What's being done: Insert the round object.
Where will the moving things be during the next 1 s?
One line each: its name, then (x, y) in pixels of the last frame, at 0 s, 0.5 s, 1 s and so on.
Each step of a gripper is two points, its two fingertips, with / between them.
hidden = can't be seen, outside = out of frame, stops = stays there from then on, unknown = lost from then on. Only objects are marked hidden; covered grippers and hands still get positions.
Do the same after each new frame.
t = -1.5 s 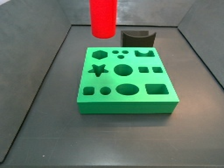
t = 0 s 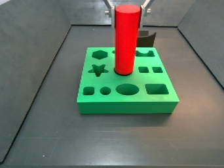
red cylinder: (126, 39) (126, 41) (126, 45)
robot gripper: (113, 28)/(141, 28) (114, 31)/(141, 31) (114, 37)/(140, 38)

